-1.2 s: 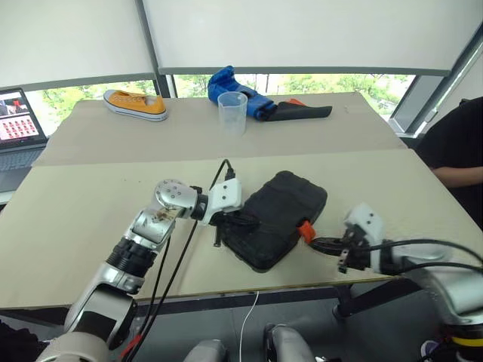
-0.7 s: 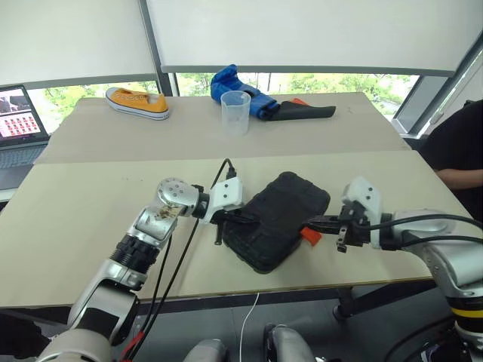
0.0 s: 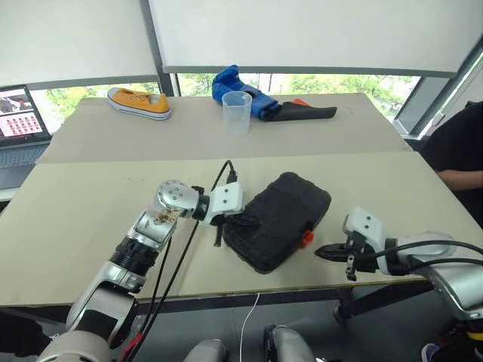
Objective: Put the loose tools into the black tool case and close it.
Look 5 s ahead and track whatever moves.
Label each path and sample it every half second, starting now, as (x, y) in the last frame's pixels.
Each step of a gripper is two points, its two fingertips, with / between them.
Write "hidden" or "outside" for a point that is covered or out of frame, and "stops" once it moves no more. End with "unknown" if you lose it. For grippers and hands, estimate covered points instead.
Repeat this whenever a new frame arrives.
black tool case with orange latch: (277, 222) (279, 222) (265, 216) (269, 218) (267, 218) (266, 218) (269, 219) (273, 219) (272, 219) (271, 219) (267, 217)
left gripper: (260, 221)/(260, 223) (264, 222)/(263, 224) (267, 216)/(266, 219) (273, 219)/(272, 222) (270, 219)/(270, 221) (266, 217)/(266, 219) stops
right gripper: (315, 251)/(314, 253) (307, 250)/(306, 252) (299, 232)/(299, 235) (306, 234)/(306, 236) (307, 225)/(298, 239) (304, 225)/(296, 237) (308, 227)/(300, 238) (312, 228)/(303, 239) (313, 234)/(307, 241) (313, 241)/(312, 243) (299, 234)/(299, 236)

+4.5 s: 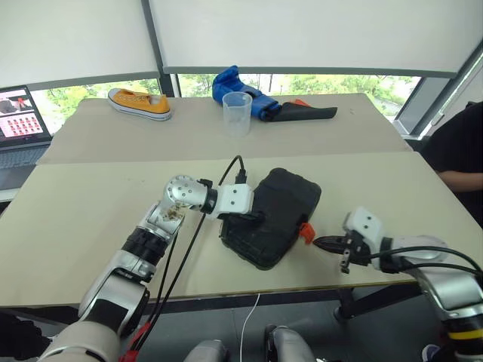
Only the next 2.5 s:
black tool case with orange latch: (271, 219) (267, 217) (266, 215) (264, 214) (260, 214) (257, 213)
left gripper: (264, 216)/(263, 218) (265, 215)/(264, 217) (270, 217)/(269, 219) (254, 211)/(254, 218) (232, 204)/(234, 217) (210, 197)/(214, 217)
right gripper: (313, 241)/(312, 243) (299, 234)/(299, 236) (298, 218)/(298, 221) (318, 215)/(316, 221) (329, 209)/(323, 222) (341, 202)/(331, 222)

